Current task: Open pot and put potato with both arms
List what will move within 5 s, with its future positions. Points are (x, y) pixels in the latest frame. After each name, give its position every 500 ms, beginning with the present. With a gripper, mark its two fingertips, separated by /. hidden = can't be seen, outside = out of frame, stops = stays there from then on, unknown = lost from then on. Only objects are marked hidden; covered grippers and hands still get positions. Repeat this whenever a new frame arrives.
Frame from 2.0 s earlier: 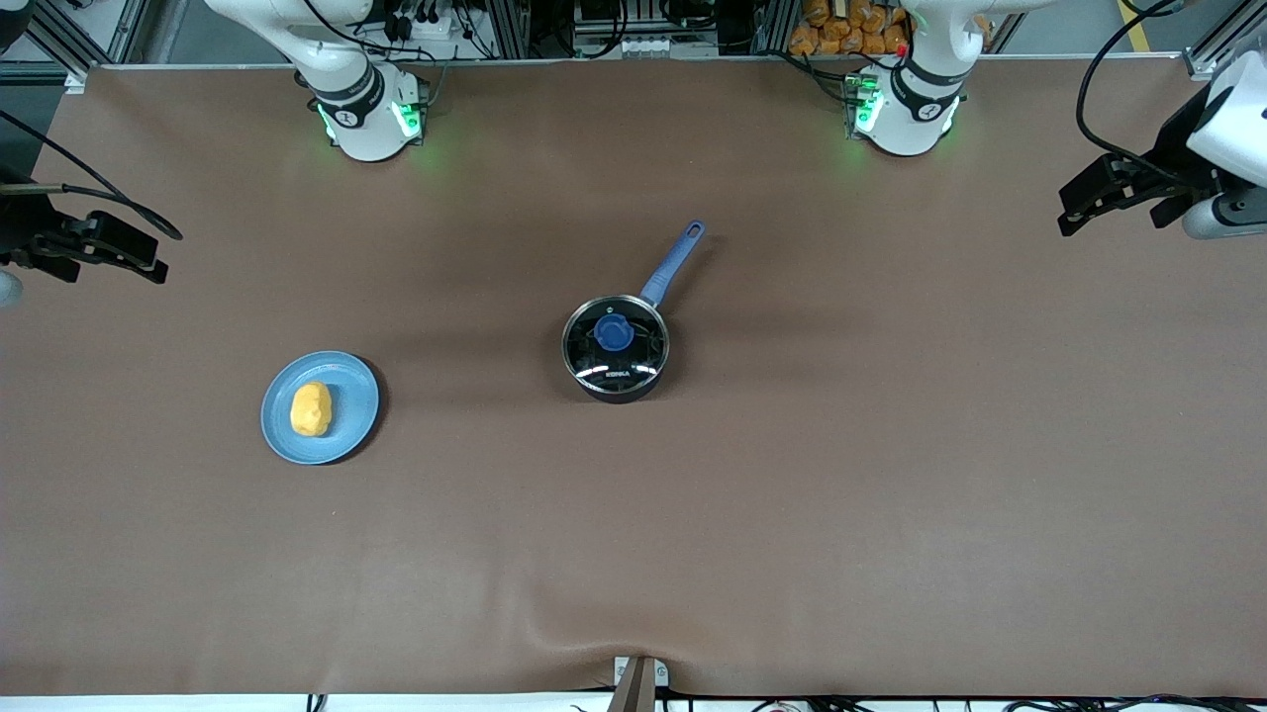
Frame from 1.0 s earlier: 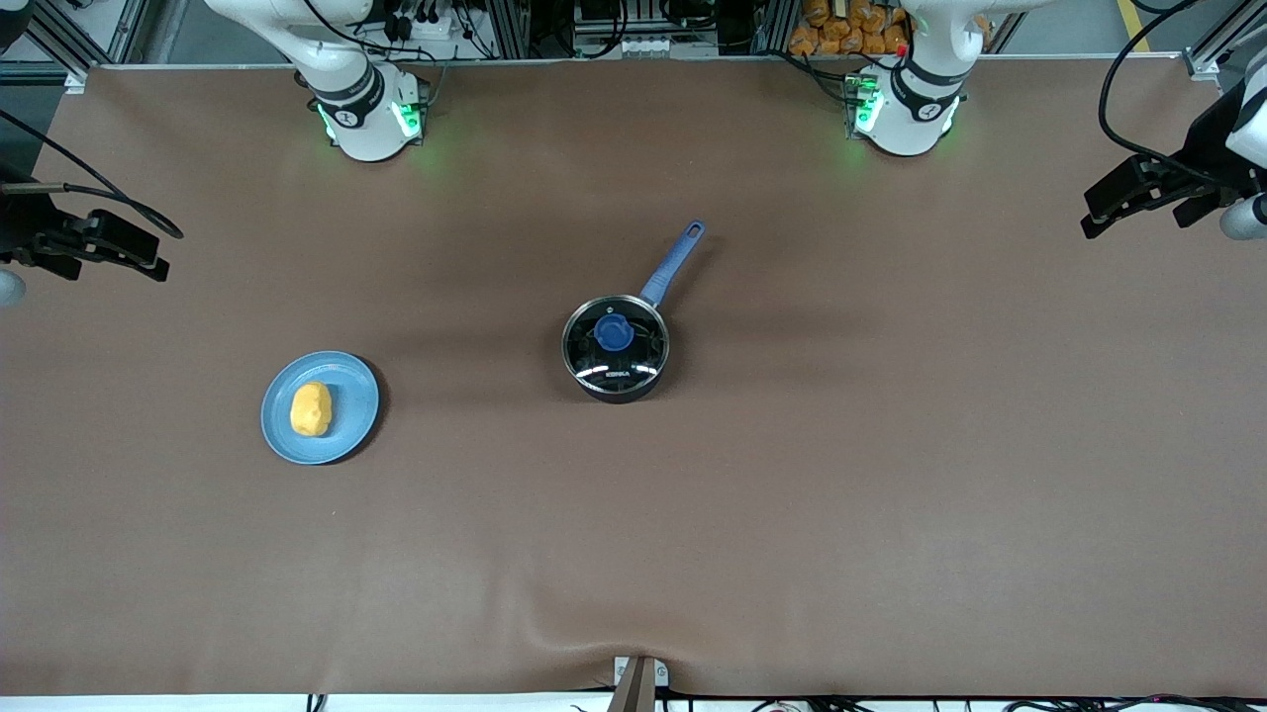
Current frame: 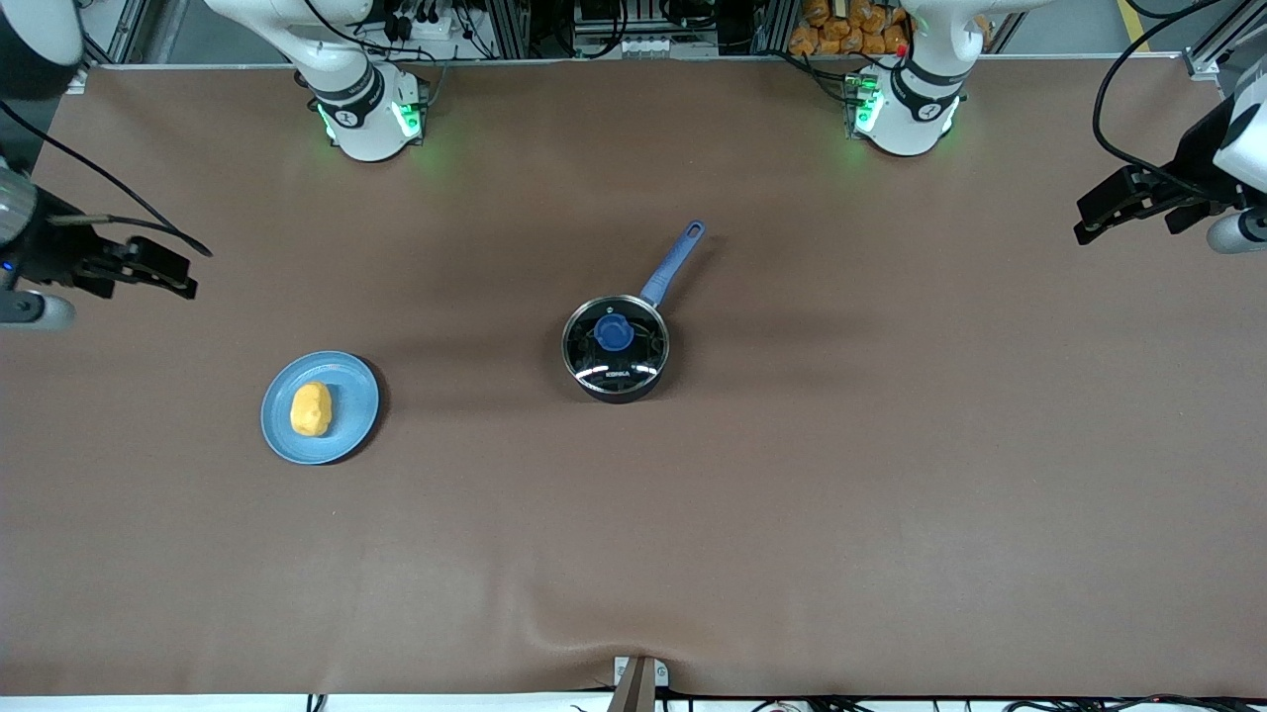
yellow potato: (311, 409) (311, 409) (311, 409) (311, 409) (311, 410) (309, 413) (258, 366) (185, 305) (132, 268) stops
robot's left gripper: (1081, 238)/(1165, 227) (1068, 237)/(1152, 227) (1031, 239)/(1115, 234) (910, 266)/(988, 257) (808, 282)/(882, 275) (708, 299)/(775, 289) (638, 324)/(699, 306) (602, 344)/(655, 318) (589, 351)/(637, 321) stops
robot's right gripper: (117, 293)/(193, 293) (175, 343)/(242, 342) (233, 377)/(290, 374) (260, 403)/(313, 400) (277, 410)/(327, 408) (295, 414)/(323, 413) (255, 372)/(288, 369) (174, 300)/(214, 296) (109, 256)/(154, 252) (116, 265)/(161, 261) (117, 264)/(161, 259)

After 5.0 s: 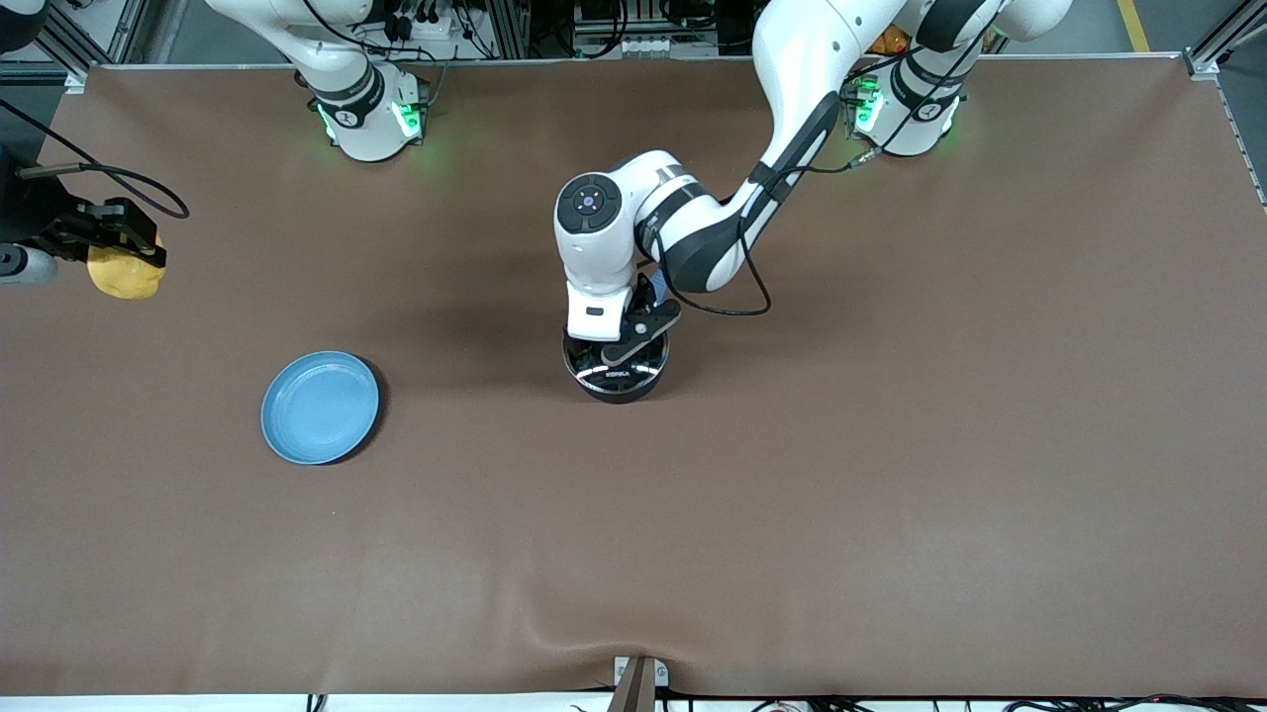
yellow potato: (127, 269) (127, 269) (127, 269) (155, 267) (275, 279) (429, 302) (522, 333) hidden (620, 350) hidden hidden
glass lid with blue knob: (616, 342) (615, 342) (610, 342) (634, 342) (717, 346) (828, 350) (949, 363) (952, 379) (938, 384) (935, 388) (926, 388)
robot's left gripper: (590, 349)/(633, 318) (598, 346)/(625, 325) (593, 341)/(622, 320) (616, 338)/(646, 315) (689, 340)/(724, 316) (815, 352)/(854, 333) (946, 364)/(985, 350) (944, 381)/(979, 372) (931, 381)/(964, 375) (928, 383)/(961, 379) (920, 385)/(952, 381)
robot's right gripper: (117, 264)/(161, 259) (117, 264)/(161, 259) (117, 264)/(162, 259) (144, 263)/(188, 258) (251, 264)/(296, 262) (408, 294)/(448, 291) (510, 337)/(545, 332) (580, 345)/(611, 343) (601, 346)/(631, 344) (602, 357)/(630, 356) (589, 360)/(637, 359)

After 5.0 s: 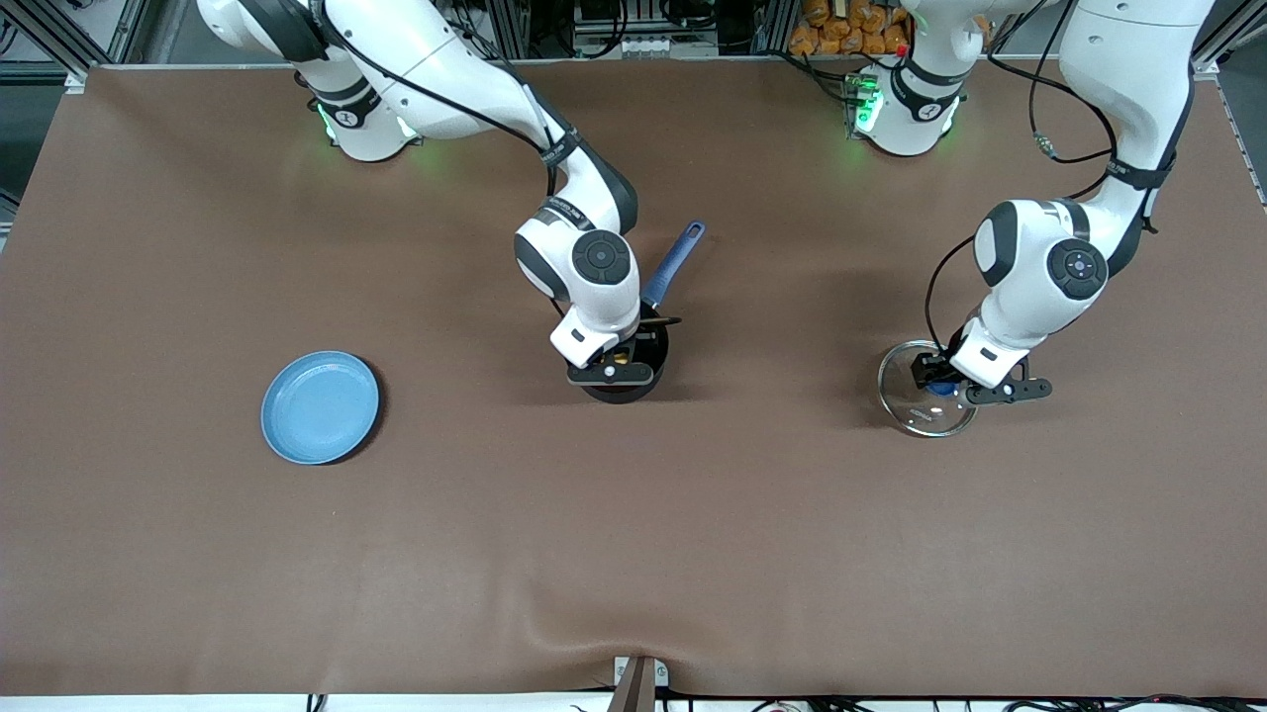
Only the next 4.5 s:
robot's left gripper: (921, 385)/(953, 381) (918, 391)/(965, 386) (949, 395)/(1005, 390) (981, 380)/(1044, 374) (1021, 340)/(1092, 330) (1048, 291)/(1125, 281) (1052, 239)/(1134, 231) (1057, 230)/(1141, 221) stops
robot's right gripper: (590, 360)/(636, 360) (559, 339)/(615, 342) (429, 276)/(499, 282) (237, 217)/(319, 217) (58, 235)/(139, 228) (106, 286)/(180, 278) (116, 291)/(192, 283) (91, 301)/(170, 293) stops

